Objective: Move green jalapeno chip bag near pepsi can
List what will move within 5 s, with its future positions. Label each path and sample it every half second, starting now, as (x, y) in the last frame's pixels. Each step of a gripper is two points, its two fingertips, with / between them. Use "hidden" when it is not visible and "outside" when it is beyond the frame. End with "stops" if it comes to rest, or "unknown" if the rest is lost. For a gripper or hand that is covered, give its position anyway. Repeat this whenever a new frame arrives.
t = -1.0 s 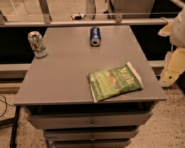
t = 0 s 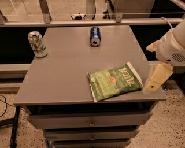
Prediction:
green jalapeno chip bag: (115, 82) (115, 82) (115, 82) (115, 81) (114, 79) (119, 75) (122, 71) (122, 69) (124, 60) (127, 48) (130, 35)
robot gripper: (146, 92)/(147, 49) (133, 98)/(138, 61) (125, 99)/(131, 69) (124, 92)/(129, 72) (127, 83)/(127, 77) (131, 76)/(131, 71) (134, 70)/(135, 65) (134, 68)/(134, 63) (136, 60)/(135, 55) (138, 47)/(137, 43) (140, 35)/(139, 31)

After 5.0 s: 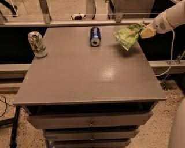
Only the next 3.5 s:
green jalapeno chip bag: (130, 35) (125, 27) (120, 27) (119, 29) (119, 31) (117, 35) (119, 38) (119, 38)
robot gripper: (140, 35)/(139, 31) (134, 27)/(134, 24) (128, 27)/(129, 24) (127, 29)/(128, 26) (126, 31)/(127, 27) (122, 35)/(125, 30) (120, 40)/(124, 35) (128, 46)/(133, 40)

